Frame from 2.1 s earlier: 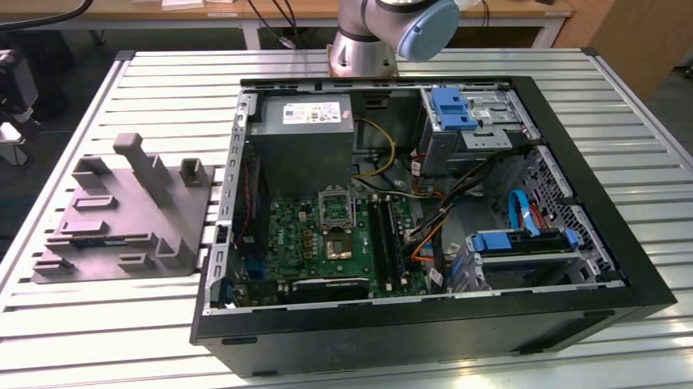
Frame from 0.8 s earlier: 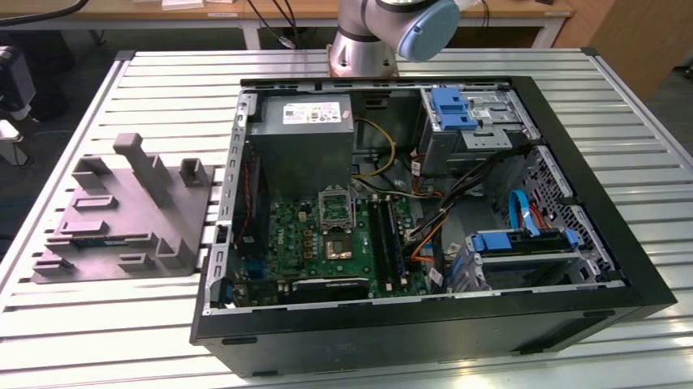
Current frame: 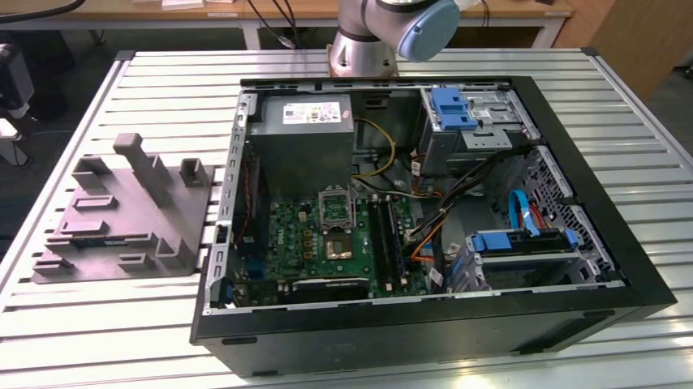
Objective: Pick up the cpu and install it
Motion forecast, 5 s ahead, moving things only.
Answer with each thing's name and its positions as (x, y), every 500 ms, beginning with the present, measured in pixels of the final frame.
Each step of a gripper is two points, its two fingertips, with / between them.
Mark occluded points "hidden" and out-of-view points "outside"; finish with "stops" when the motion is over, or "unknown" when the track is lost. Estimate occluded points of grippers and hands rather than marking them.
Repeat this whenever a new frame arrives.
gripper: (34, 139)/(0, 141) (33, 139)/outside (32, 138)/outside (32, 137)/outside (30, 136)/outside (28, 133)/outside (24, 129)/outside (20, 125)/outside stops

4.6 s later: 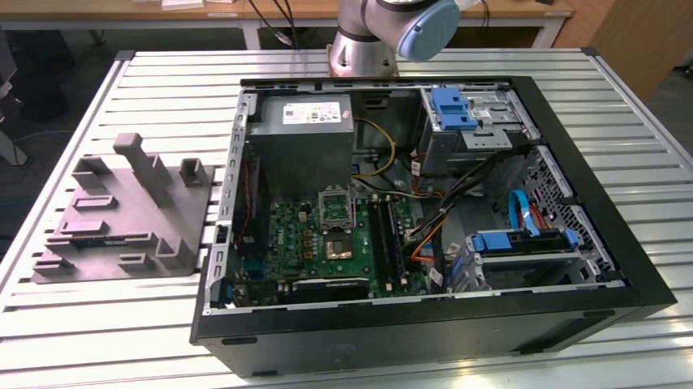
gripper: (17, 122)/outside (18, 122)/outside (21, 122)/outside (23, 122)/outside (25, 122)/outside (26, 122)/outside (28, 122)/outside (33, 121)/outside (36, 121)/(1, 123) stops

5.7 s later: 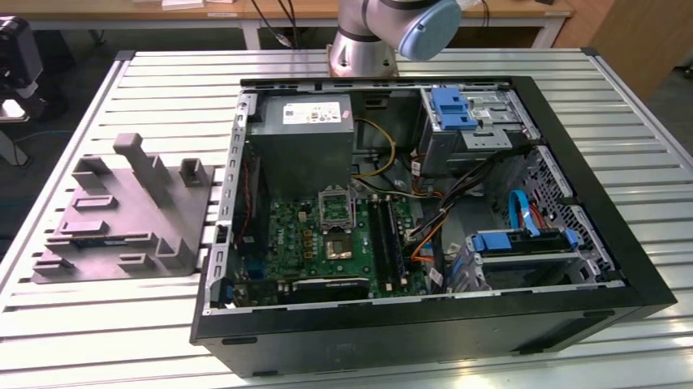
gripper: (41, 121)/(6, 123) (42, 121)/(7, 123) (43, 121)/(8, 123) (46, 121)/(11, 123) (47, 121)/(12, 123) (48, 121)/(13, 122) (49, 121)/(14, 122) (51, 121)/(16, 122) (52, 120)/(18, 122) (53, 120)/(19, 122) (60, 120)/(25, 122)

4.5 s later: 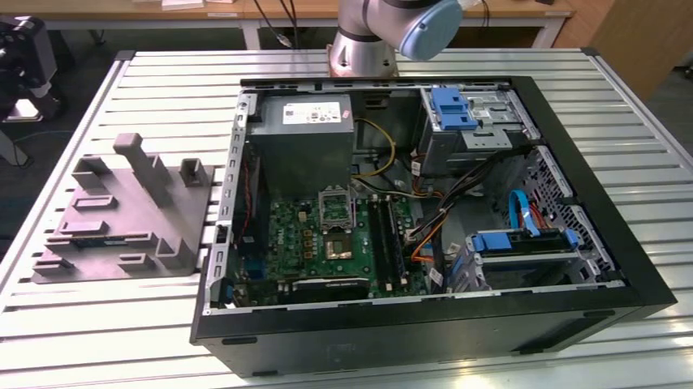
gripper: (53, 120)/(19, 122) (60, 120)/(25, 122) (66, 120)/(31, 122) (67, 120)/(33, 121) (70, 120)/(35, 121) (72, 120)/(37, 121) (73, 120)/(39, 121) (75, 120)/(40, 121) stops

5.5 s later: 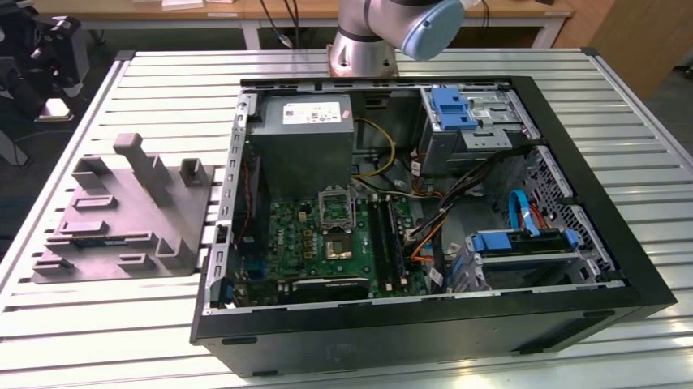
gripper: (83, 119)/(48, 121) (85, 119)/(50, 121) (86, 119)/(51, 121) (87, 119)/(52, 121) (88, 119)/(54, 121) (90, 119)/(55, 120) (91, 119)/(56, 120) stops

